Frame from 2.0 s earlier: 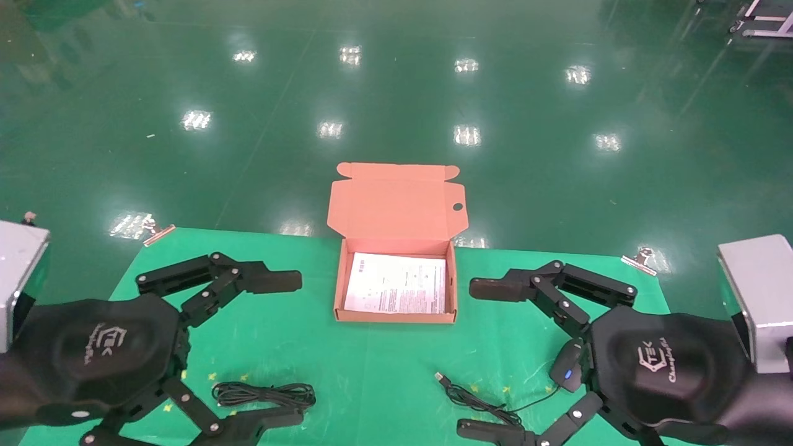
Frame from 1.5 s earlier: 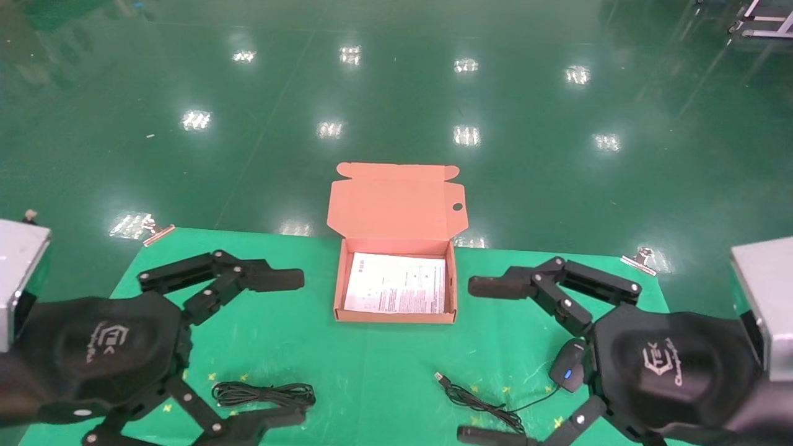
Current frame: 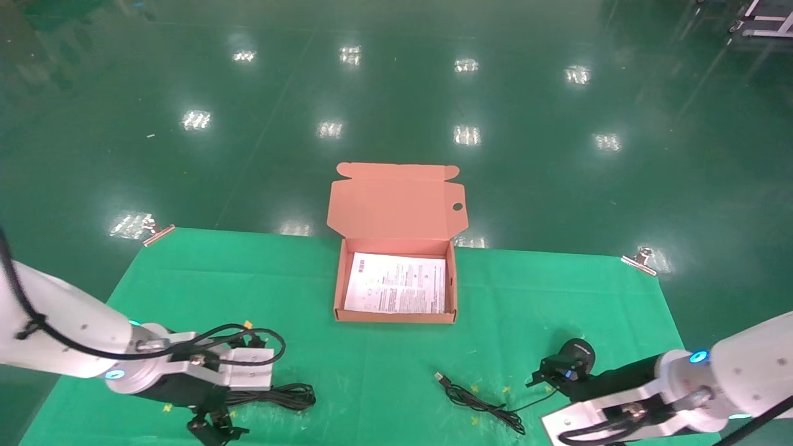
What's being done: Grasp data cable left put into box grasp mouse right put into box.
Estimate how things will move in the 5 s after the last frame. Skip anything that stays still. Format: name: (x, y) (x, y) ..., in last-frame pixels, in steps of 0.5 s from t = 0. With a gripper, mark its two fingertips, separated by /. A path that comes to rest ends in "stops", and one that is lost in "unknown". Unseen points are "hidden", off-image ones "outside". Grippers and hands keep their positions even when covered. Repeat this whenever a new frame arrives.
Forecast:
coiled black data cable: (264, 395) (264, 395) (264, 395) (264, 395) (264, 394) (266, 389) (268, 385) (254, 318) (258, 207) (273, 121) (254, 136)
black wired mouse: (571, 365) (571, 365) (571, 365) (571, 365) (571, 365) (571, 365) (571, 365) (570, 324) (499, 232) (406, 145) (403, 160)
robot's left gripper: (247, 438)/(257, 381) (261, 427)/(263, 377) (258, 417)/(260, 370) (255, 419)/(257, 372) (257, 416)/(258, 375) (259, 408)/(260, 384) (260, 400)/(260, 392) (243, 340)/(243, 333) (247, 212)/(247, 206) (261, 136)/(260, 129) (240, 155)/(239, 148)
robot's right gripper: outside/(533, 403) outside/(508, 406) outside/(498, 394) (508, 439)/(497, 387) (506, 435)/(496, 390) (501, 427)/(495, 400) (499, 416)/(497, 408) (531, 317)/(531, 315) (484, 133)/(485, 130) (414, 48)/(415, 44) (402, 89)/(402, 86)

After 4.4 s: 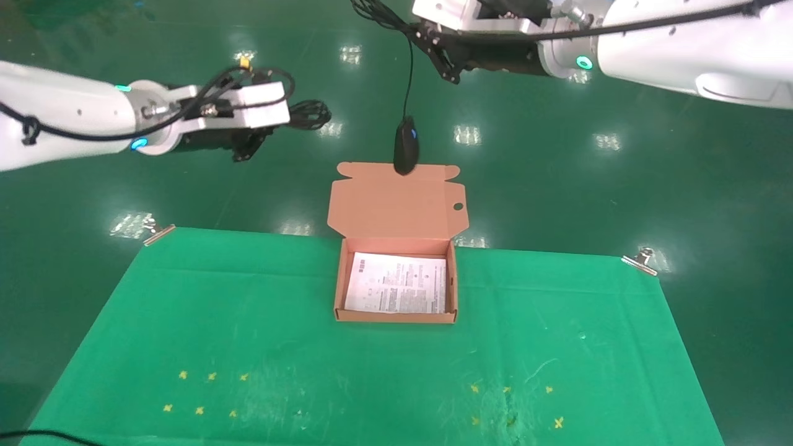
coiled black data cable: (276, 119) (258, 129) (239, 162) (239, 162) (240, 163) (254, 175) (307, 221) (360, 266) (383, 287) (392, 296) (392, 295)
black wired mouse: (406, 146) (405, 142) (396, 232) (369, 261) (377, 287) (377, 291) (378, 295) stops
robot's left gripper: (261, 144)/(260, 137) (246, 147)/(245, 140) (226, 175)/(224, 168) (224, 176)/(223, 170) (224, 176)/(223, 170) (247, 192)/(246, 185) (316, 230)/(315, 224) (379, 268)/(379, 262) (385, 283)/(386, 277) (380, 264)/(381, 248) (362, 228)/(359, 194)
robot's right gripper: (420, 52)/(421, 49) (404, 75)/(405, 72) (386, 152)/(386, 149) (376, 215)/(377, 213) (397, 251)/(398, 249) (405, 259)/(406, 256) (449, 245)/(454, 233) (500, 231)/(514, 199) (509, 233)/(527, 190) (513, 216)/(533, 171) (527, 192)/(546, 142)

